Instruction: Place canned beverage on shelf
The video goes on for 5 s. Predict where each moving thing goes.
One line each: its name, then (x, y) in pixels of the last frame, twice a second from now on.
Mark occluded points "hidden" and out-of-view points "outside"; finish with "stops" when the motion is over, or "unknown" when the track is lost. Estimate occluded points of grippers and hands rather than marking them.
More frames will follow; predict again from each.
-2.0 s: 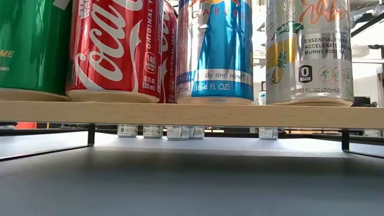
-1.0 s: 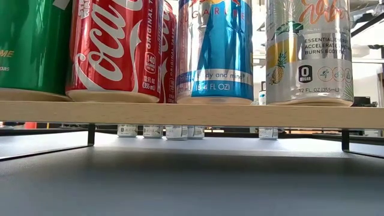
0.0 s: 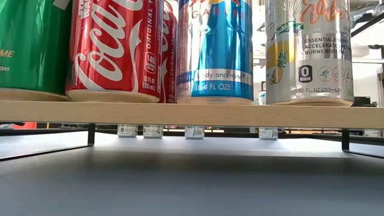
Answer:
silver and blue Celsius can: hidden hidden hidden hidden (362, 1) (365, 6) (369, 9) (372, 9) (370, 11) (372, 24) (371, 41)

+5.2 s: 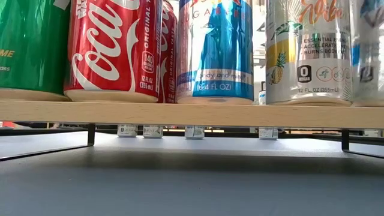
silver and blue Celsius can: (370, 48) (368, 51) (368, 51) (368, 51) (368, 51) (368, 51) (368, 52) (369, 54) (371, 45) (372, 39) hidden

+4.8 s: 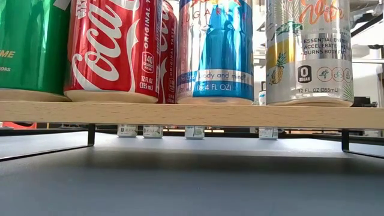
silver and blue Celsius can: hidden (380, 36) (382, 43) (383, 48) (382, 47) (379, 40) (379, 45) stops

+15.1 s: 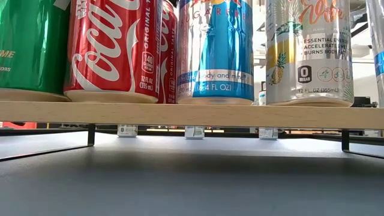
silver and yellow Celsius can: hidden hidden (248, 0) (252, 0) (259, 3) (265, 11) (266, 24) (265, 37) (264, 51) (264, 56) (263, 58)

